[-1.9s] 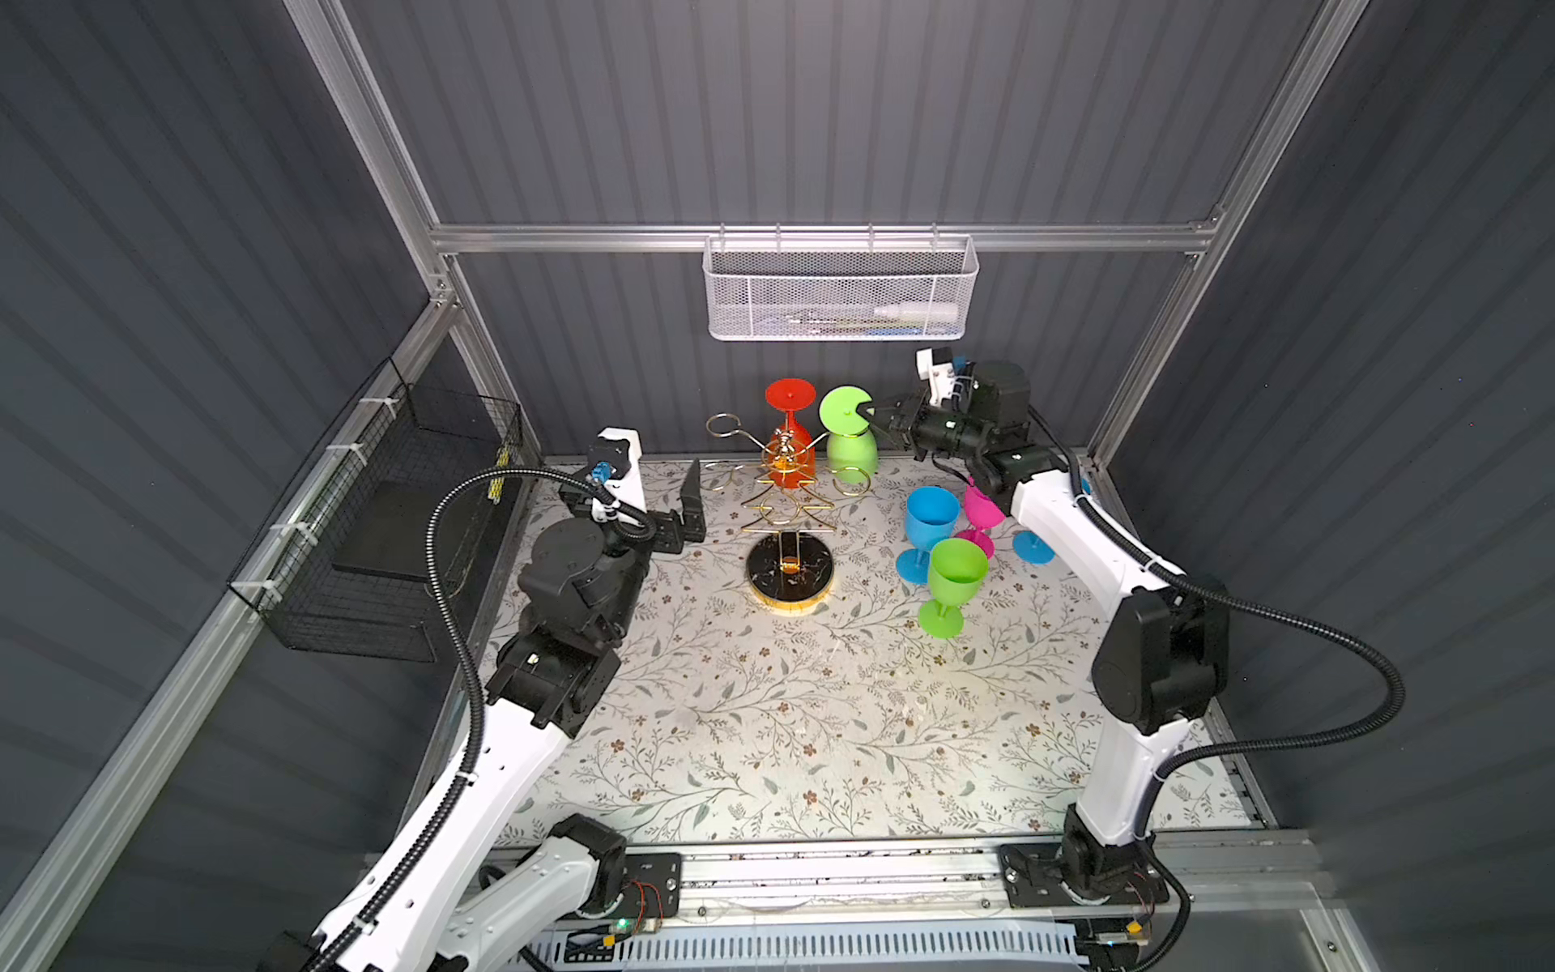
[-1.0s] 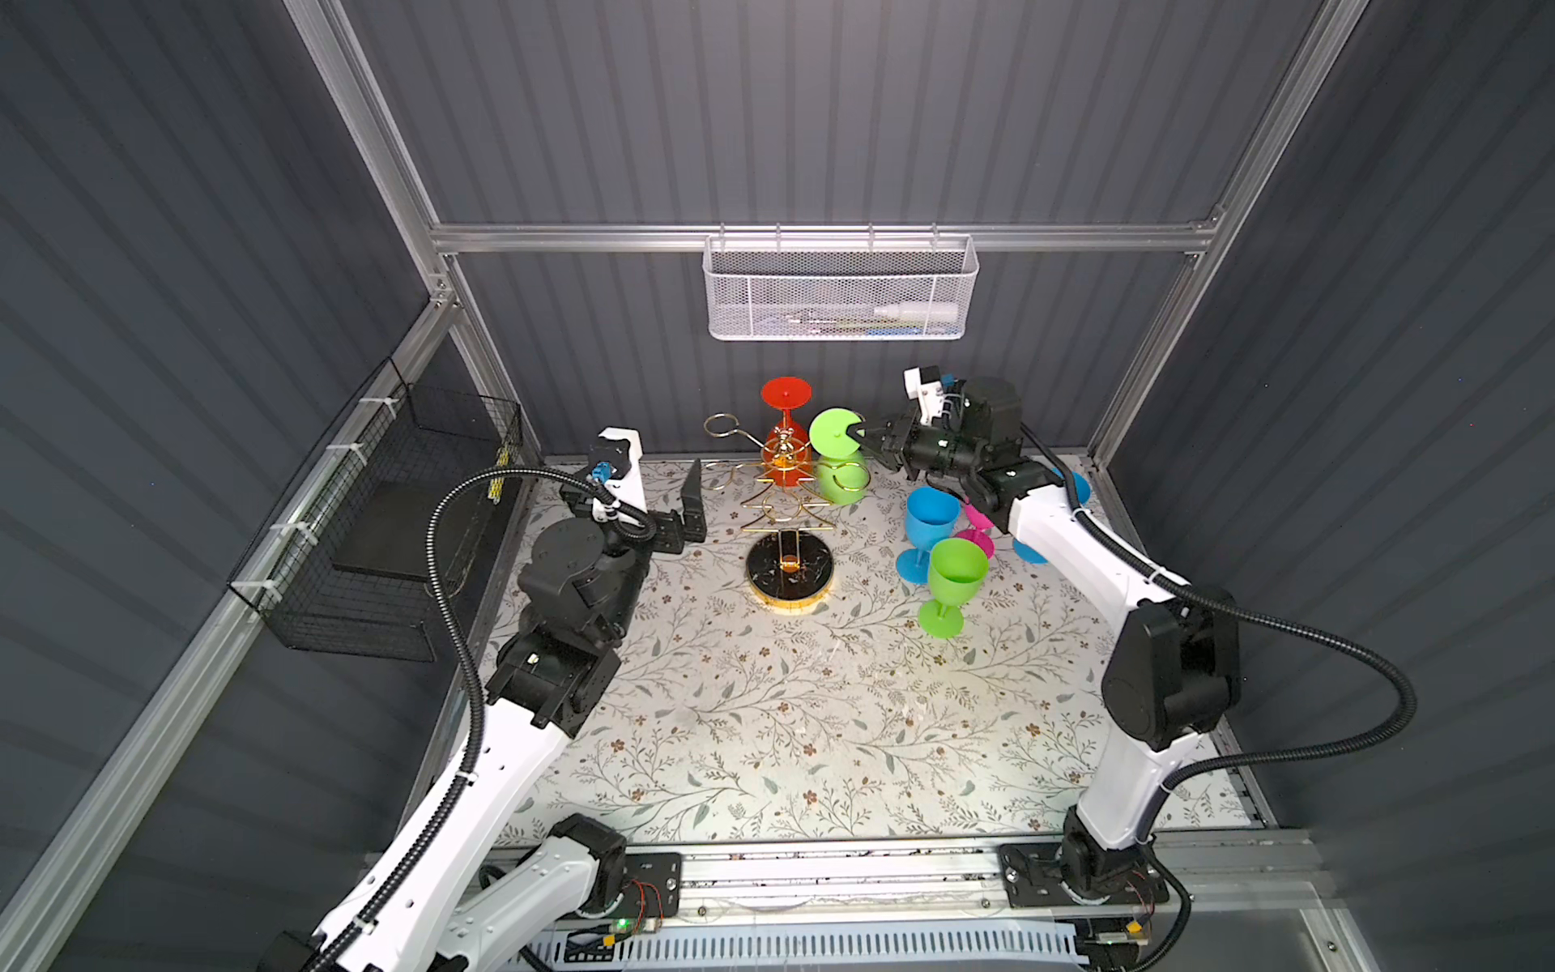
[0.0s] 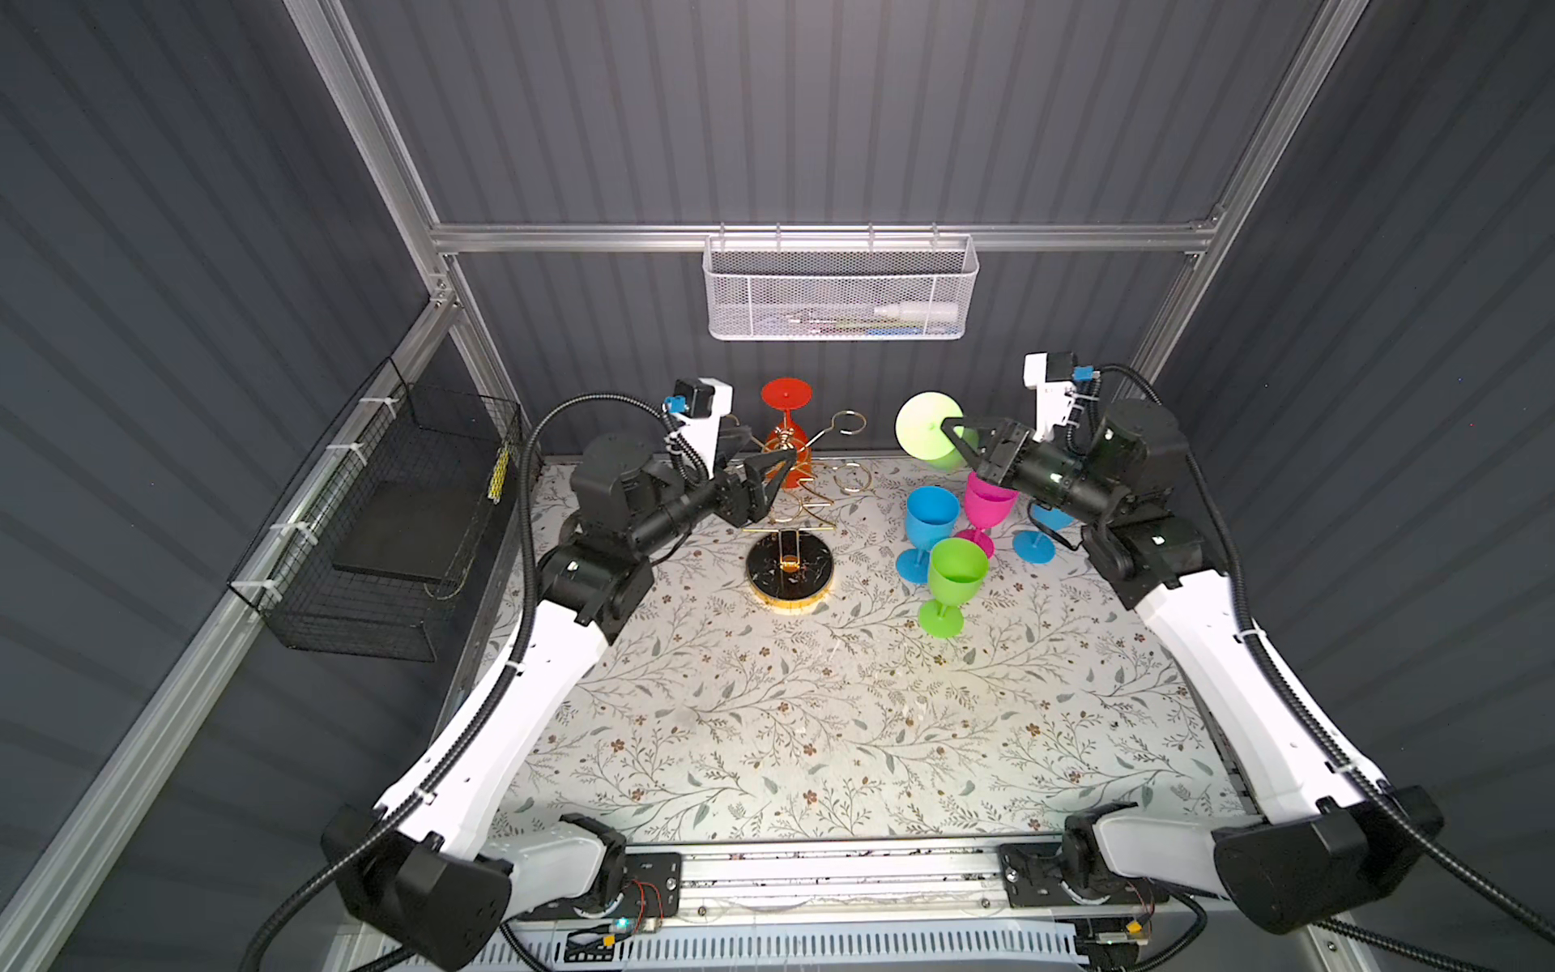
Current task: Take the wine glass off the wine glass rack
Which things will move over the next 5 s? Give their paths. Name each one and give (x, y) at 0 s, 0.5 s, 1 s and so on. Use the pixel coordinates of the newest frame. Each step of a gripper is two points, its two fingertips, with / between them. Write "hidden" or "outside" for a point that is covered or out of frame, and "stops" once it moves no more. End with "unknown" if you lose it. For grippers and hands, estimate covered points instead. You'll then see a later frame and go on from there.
green wine glass: (933, 433) (926, 445) (893, 447) (882, 445) (881, 446) (882, 449) (882, 452) (882, 454) (882, 452) (887, 445) (919, 466)
robot's left gripper: (750, 432)/(793, 453) (837, 439)/(852, 454) (861, 447)/(867, 460) (867, 449)/(869, 457) (870, 447)/(870, 447) (871, 442)/(871, 442) (871, 448)/(871, 448) (871, 447)/(871, 447) (870, 446)/(870, 445) (871, 445)/(870, 444) (842, 417)/(853, 427)
robot's right gripper: (944, 424)/(944, 424) (932, 445)/(932, 444) (898, 449)/(898, 448) (885, 449)/(886, 448) (882, 449)/(895, 441) (923, 497)/(980, 457) (893, 486)/(949, 438) (867, 477)/(919, 429) (858, 470)/(901, 427) (862, 472)/(902, 433) (892, 490)/(932, 458)

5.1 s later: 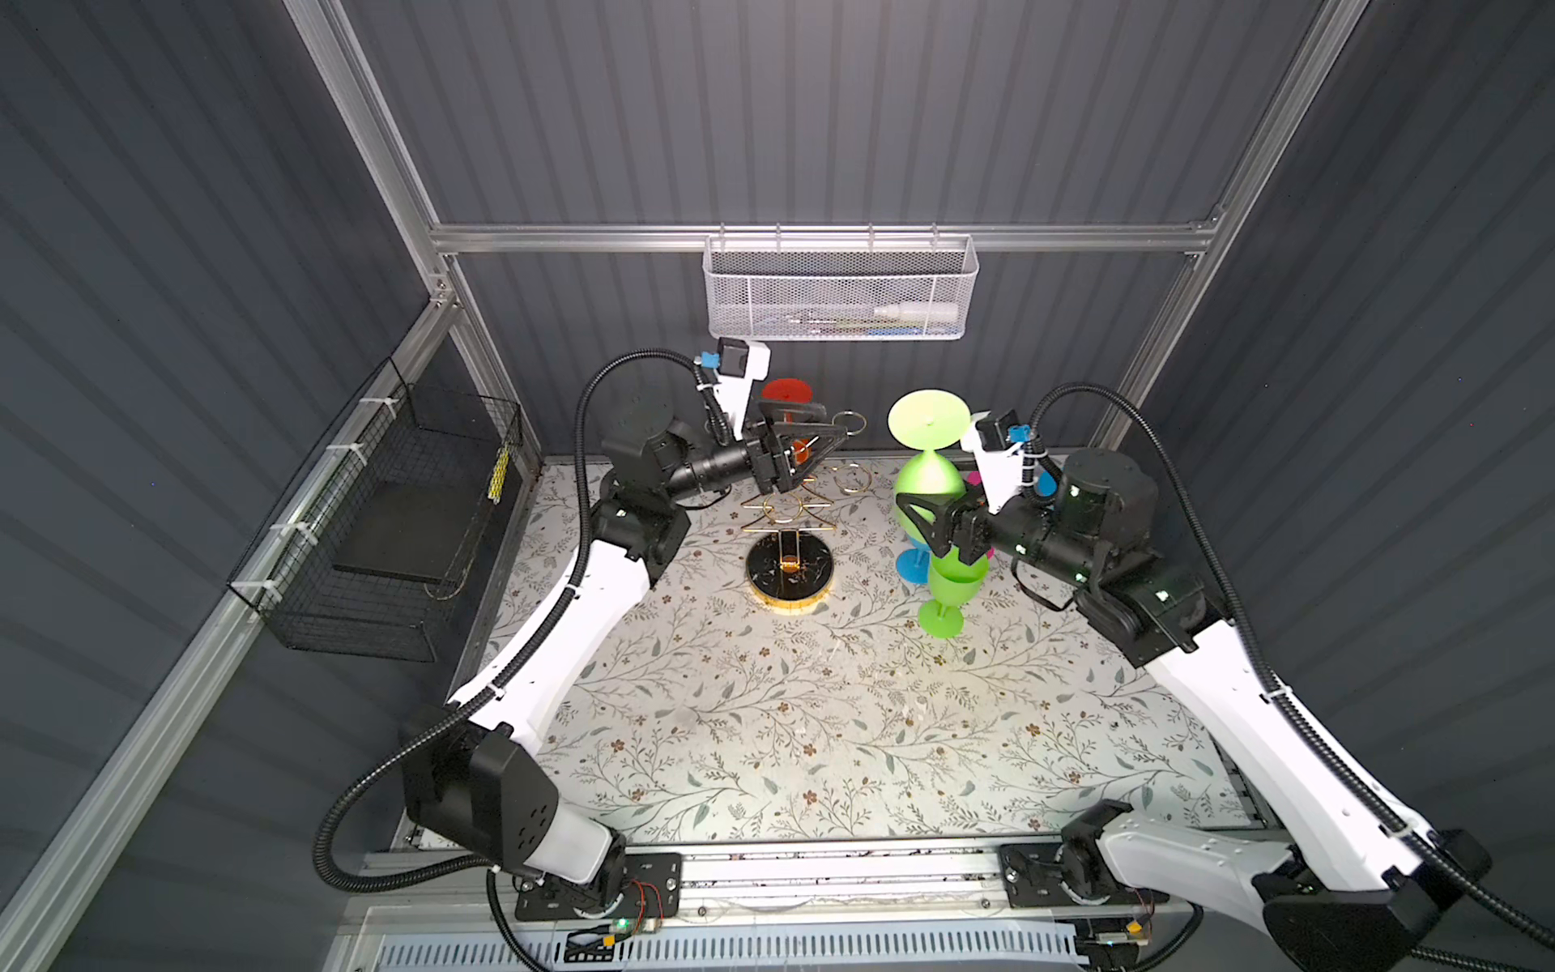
green wine glass: (928, 471) (920, 508) (908, 529) (903, 533) (900, 536) (901, 535) (914, 530) (914, 488) (905, 479) (897, 475) (889, 471)
robot's left gripper: (826, 411)/(845, 433) (834, 424)/(852, 466) (851, 432)/(864, 477) (875, 448)/(883, 488) (882, 453)/(887, 479) (881, 458)/(882, 463) (874, 458)/(875, 461) (843, 432)/(845, 434) (821, 438)/(822, 439) stops
robot's right gripper: (899, 495)/(938, 467) (897, 537)/(931, 518) (882, 544)/(912, 529) (875, 546)/(904, 534) (872, 548)/(900, 537) (873, 549)/(901, 538) (878, 540)/(917, 525) (940, 519)/(980, 495) (988, 504)/(1019, 494) (948, 485)/(969, 484) (937, 478)/(937, 478)

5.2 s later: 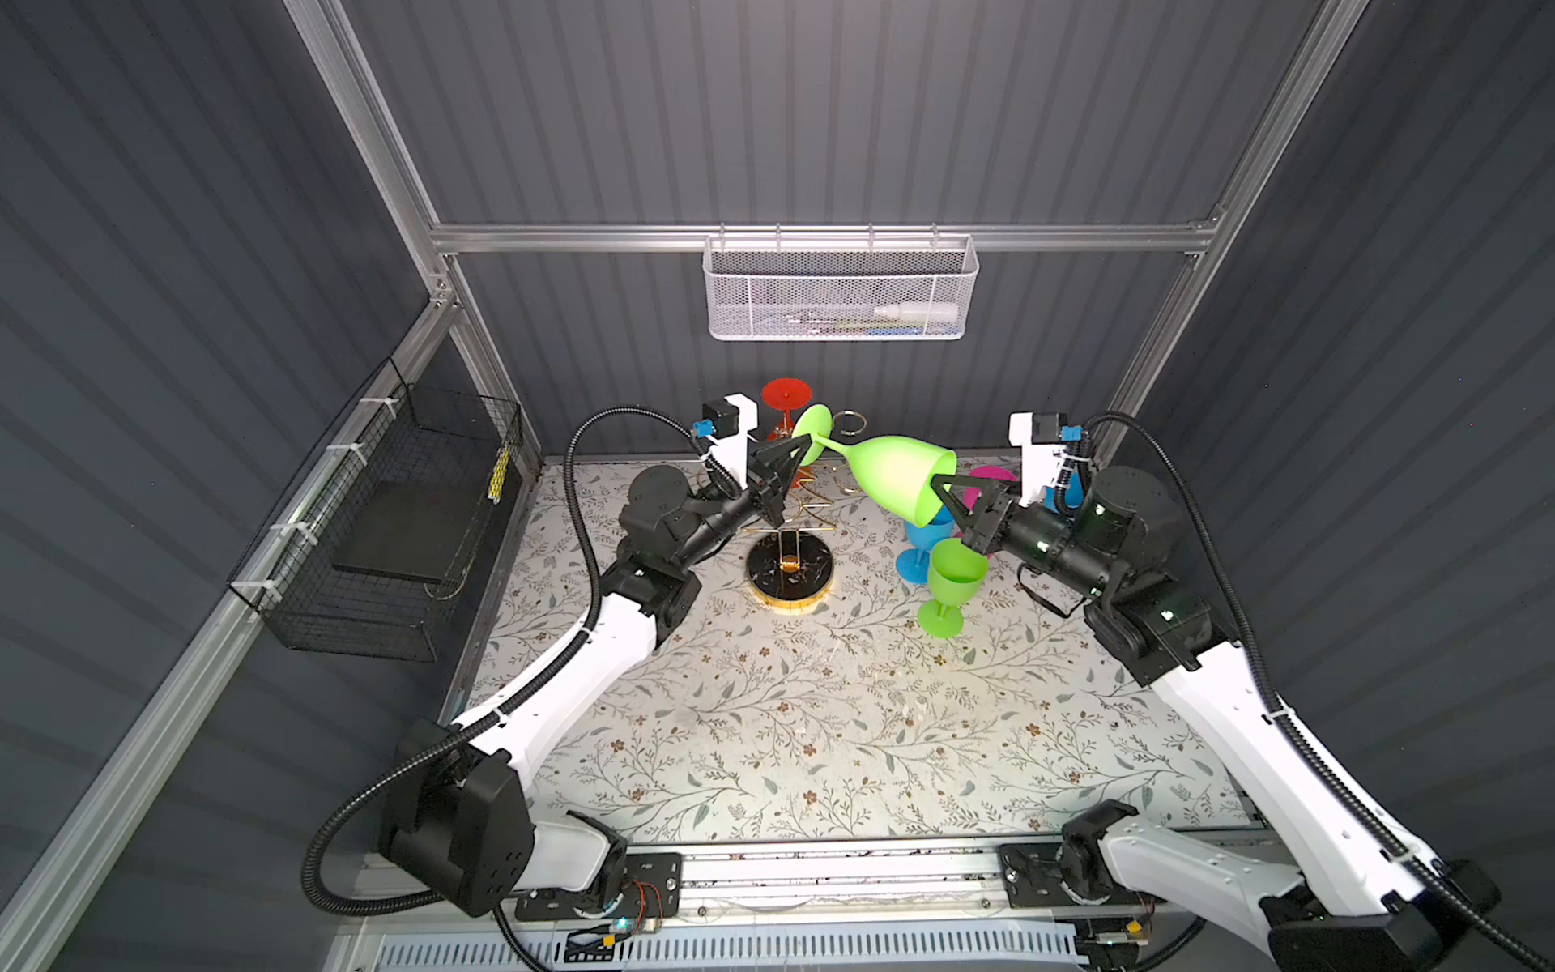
green wine glass: (887, 469) (923, 465) (914, 522) (893, 595) (877, 610) stops
robot's left gripper: (808, 438)/(809, 439) (743, 417)/(790, 434) (614, 444)/(681, 436) (574, 477)/(640, 459) (570, 481)/(637, 463) (570, 481)/(637, 464) (571, 481)/(638, 464) (575, 482)/(642, 467) (593, 461)/(657, 450) (681, 366)/(717, 357) (728, 398)/(757, 387)
robot's right gripper: (934, 478)/(935, 478) (971, 474)/(971, 474) (970, 542)/(970, 541) (929, 582)/(929, 581) (900, 587)/(900, 587) (895, 588)/(904, 584) (919, 530)/(949, 522) (890, 446)/(919, 448) (860, 394)/(886, 401) (897, 424)/(939, 426) (967, 466)/(1022, 460)

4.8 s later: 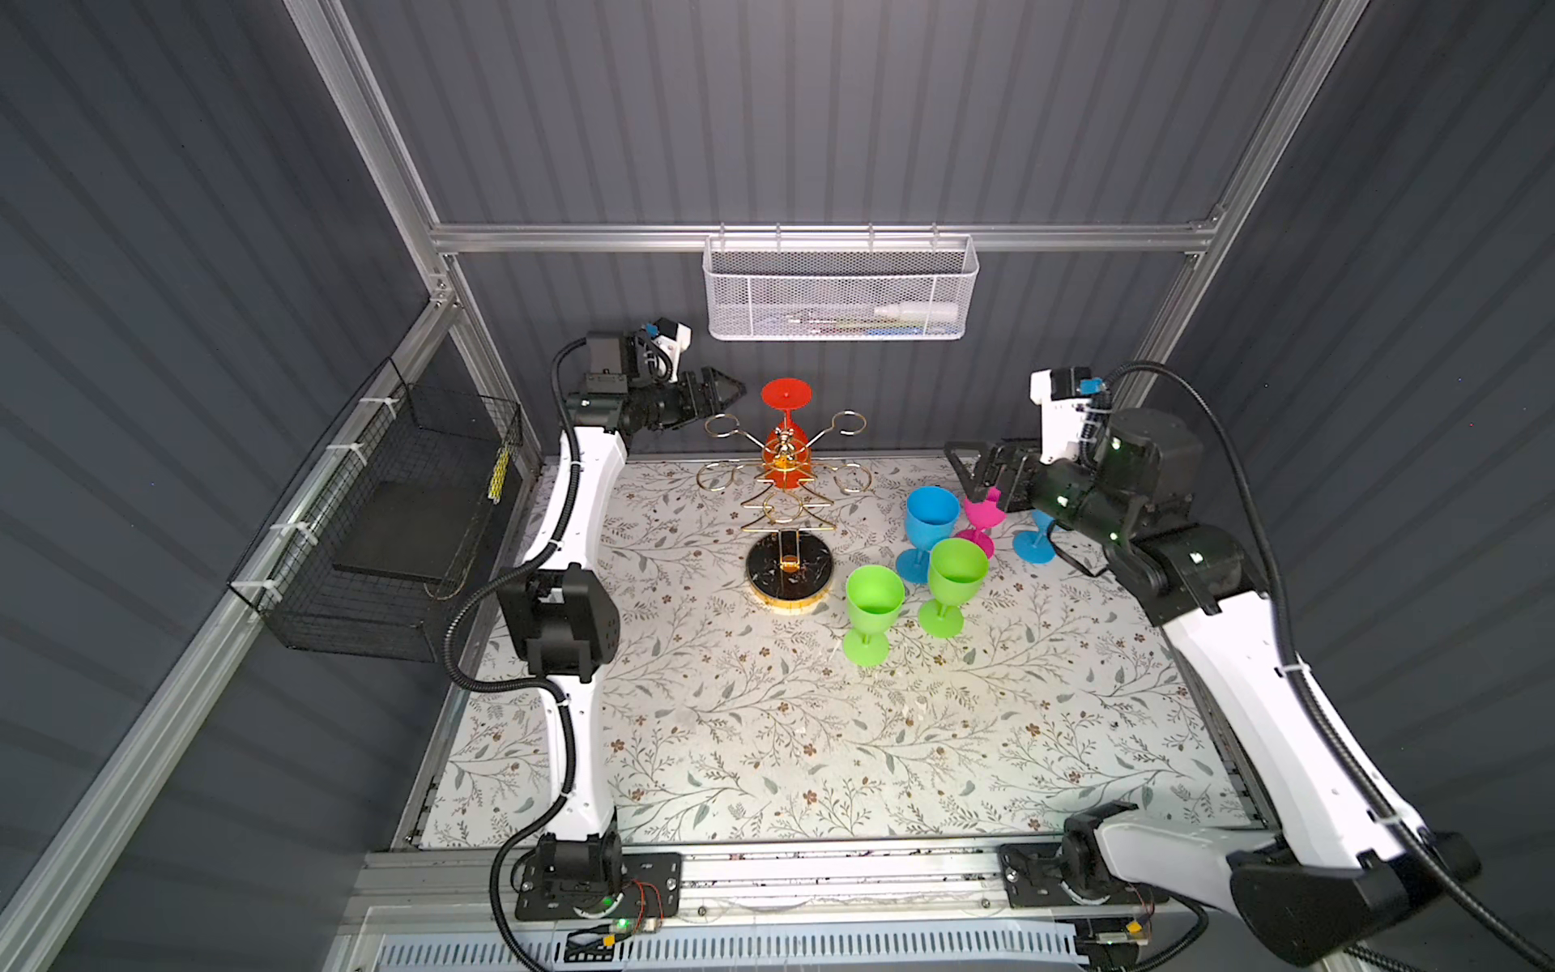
robot's left gripper: (716, 400)/(746, 388) (749, 386)/(775, 378) (762, 389)/(784, 382) (763, 391)/(784, 387) (753, 393)/(782, 391) (760, 387)/(784, 388) (752, 379)/(769, 381) (741, 404)/(761, 407) (735, 412)/(755, 417) (732, 423)/(750, 428) (722, 427)/(749, 432)
robot's right gripper: (946, 446)/(999, 441) (975, 490)/(1031, 486) (979, 496)/(1037, 493) (978, 497)/(1036, 493) (978, 497)/(1036, 494) (983, 503)/(1042, 501) (985, 508)/(1045, 506) stops

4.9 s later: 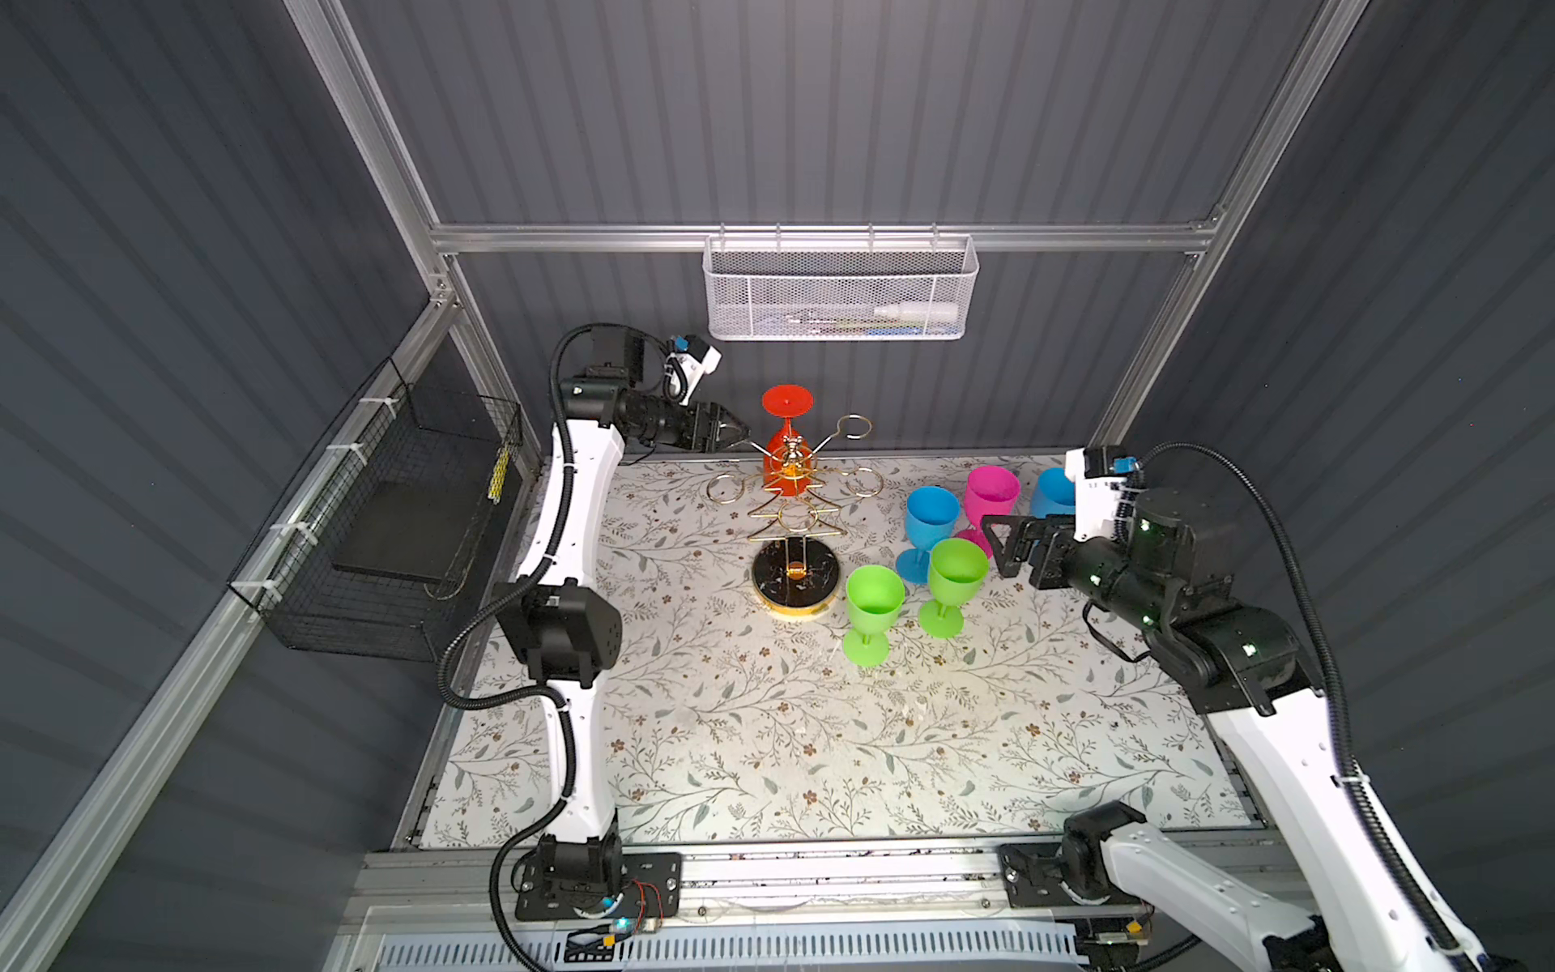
robot's left gripper: (725, 428)/(749, 433) (723, 395)/(750, 397) (745, 391)/(770, 390) (766, 392)/(786, 392) (770, 394)/(781, 394) (772, 394)/(778, 393) (774, 388)/(775, 388) (756, 396)/(782, 391) (769, 395)/(790, 392) (779, 394)/(784, 393) (782, 386)/(783, 385)

